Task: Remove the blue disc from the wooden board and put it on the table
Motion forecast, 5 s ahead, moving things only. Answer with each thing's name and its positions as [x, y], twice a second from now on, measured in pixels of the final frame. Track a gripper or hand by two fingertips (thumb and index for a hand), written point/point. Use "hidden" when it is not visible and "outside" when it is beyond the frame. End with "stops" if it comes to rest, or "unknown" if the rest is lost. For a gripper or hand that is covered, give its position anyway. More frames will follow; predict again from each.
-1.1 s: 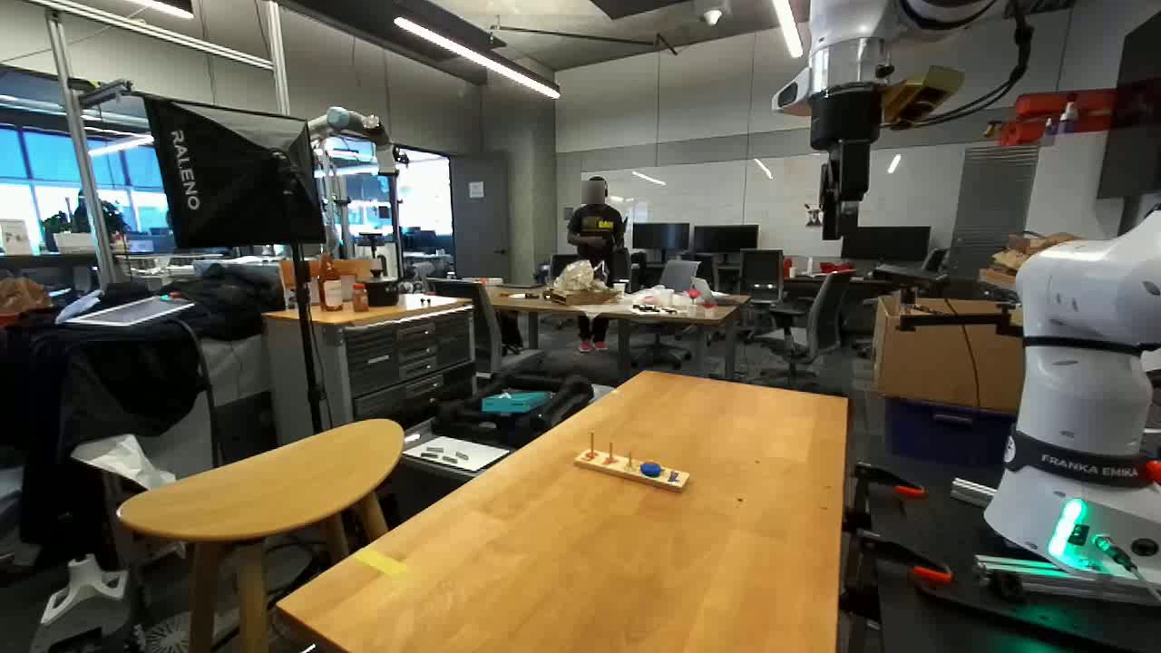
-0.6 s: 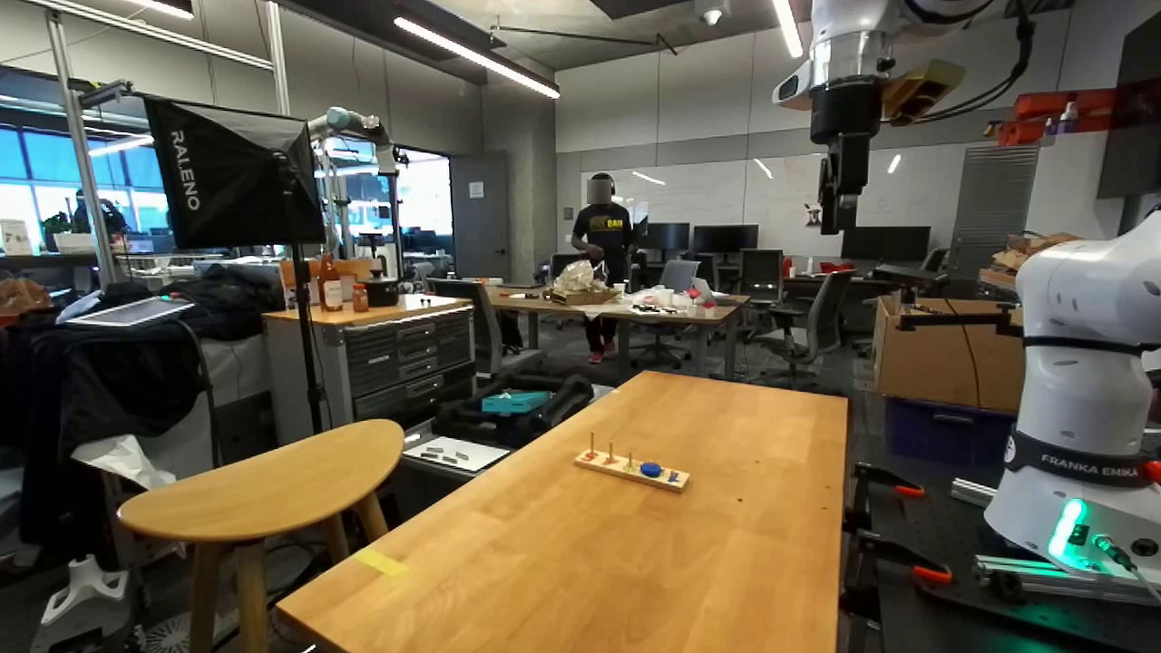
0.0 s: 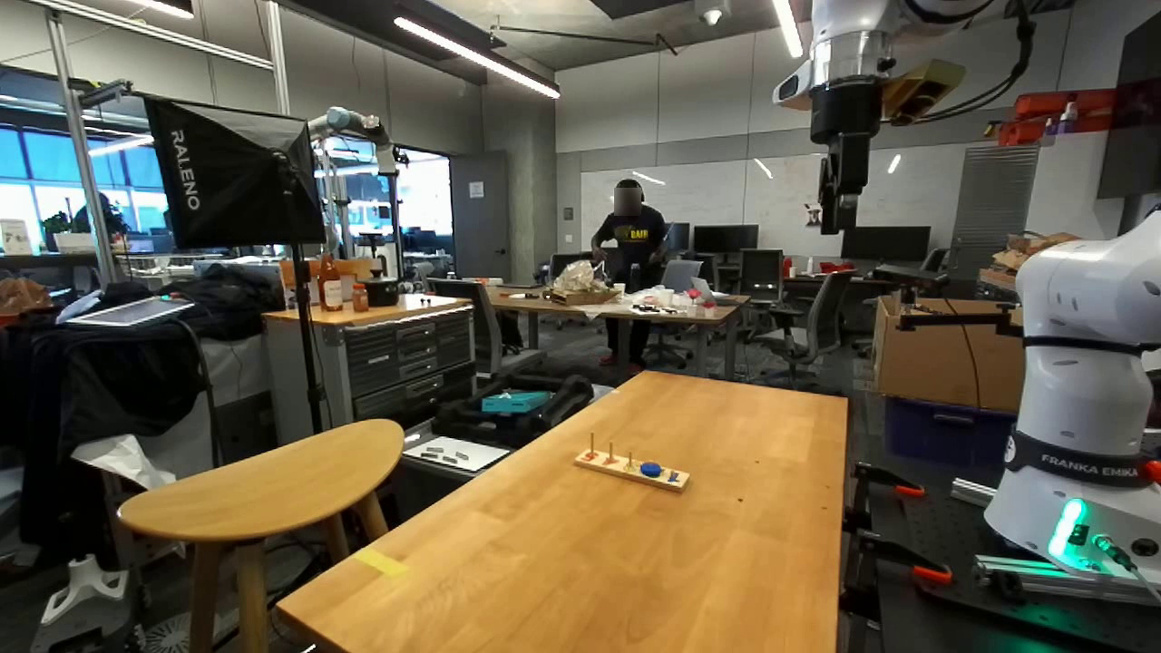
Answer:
human hand: outside outside outside [912, 336]/[901, 345] [898, 372]/[887, 379] [881, 392]/[870, 399] [871, 403]/[860, 410] [864, 406]/[853, 413] [860, 409]/[849, 417] [863, 410]/[852, 417] [875, 396]/[864, 403]
gripper: [828, 234]/[842, 231] [828, 234]/[842, 231] [819, 243]/[831, 241] [722, 301]/[717, 307] [682, 360]/[669, 375] [673, 398]/[656, 415] [670, 429]/[651, 446] [667, 449]/[647, 468] [661, 458]/[641, 478] [655, 463]/[639, 478] [649, 465]/[639, 474]

